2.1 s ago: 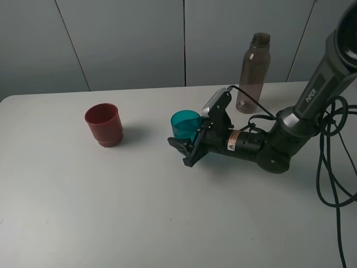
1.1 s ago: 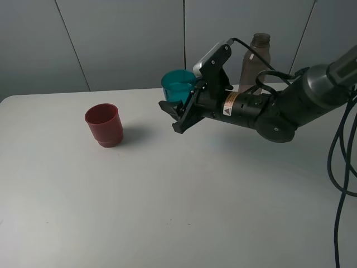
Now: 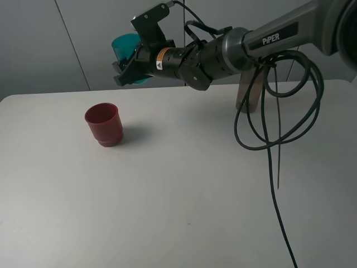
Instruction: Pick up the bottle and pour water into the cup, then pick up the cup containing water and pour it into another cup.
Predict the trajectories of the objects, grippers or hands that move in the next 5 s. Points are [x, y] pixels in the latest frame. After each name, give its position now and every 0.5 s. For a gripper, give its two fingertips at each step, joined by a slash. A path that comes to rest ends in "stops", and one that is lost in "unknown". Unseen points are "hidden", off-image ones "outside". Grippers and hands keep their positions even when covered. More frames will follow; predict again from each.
teal translucent cup: [131, 58] [118, 63] [111, 69] [110, 75] [109, 81] [108, 80] [108, 79] [110, 77] [110, 77] [109, 78] [108, 80]
black robot gripper: [113, 65]/[132, 52] [104, 71]/[121, 57] [99, 78]/[114, 62] [99, 86]/[112, 67] [99, 93]/[110, 71] [98, 93]/[110, 70] [98, 92]/[110, 69] [100, 91]/[111, 67] [100, 91]/[111, 67] [100, 92]/[110, 68] [101, 95]/[108, 67]

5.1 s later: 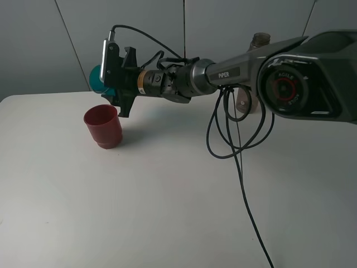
teal translucent cup: [108, 80] [105, 81] [104, 81] [103, 81] [101, 80] [100, 79] [99, 77] [98, 75] [96, 74] [103, 58] [164, 77]
black robot gripper: [102, 95]/[107, 67] [103, 97]/[102, 66] [105, 97]/[99, 65] [106, 97]/[96, 65] [108, 96]/[93, 65] [110, 93]/[89, 64] [112, 88]/[85, 61] [111, 86]/[84, 58] [106, 88]/[83, 55] [94, 74]/[106, 48] [148, 87]/[166, 70]

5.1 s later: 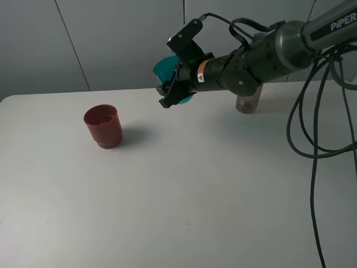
teal translucent cup: [173, 80] [188, 97] [202, 115] [203, 114] [205, 117] [207, 119] stops
black robot gripper: [157, 89]/[176, 74] [170, 105]/[190, 91] [183, 121]/[204, 109] [185, 120]/[206, 108] [187, 122]/[209, 110] [188, 127]/[214, 111] [192, 133]/[224, 113] [229, 117]/[257, 103] [260, 92]/[282, 85] outside outside

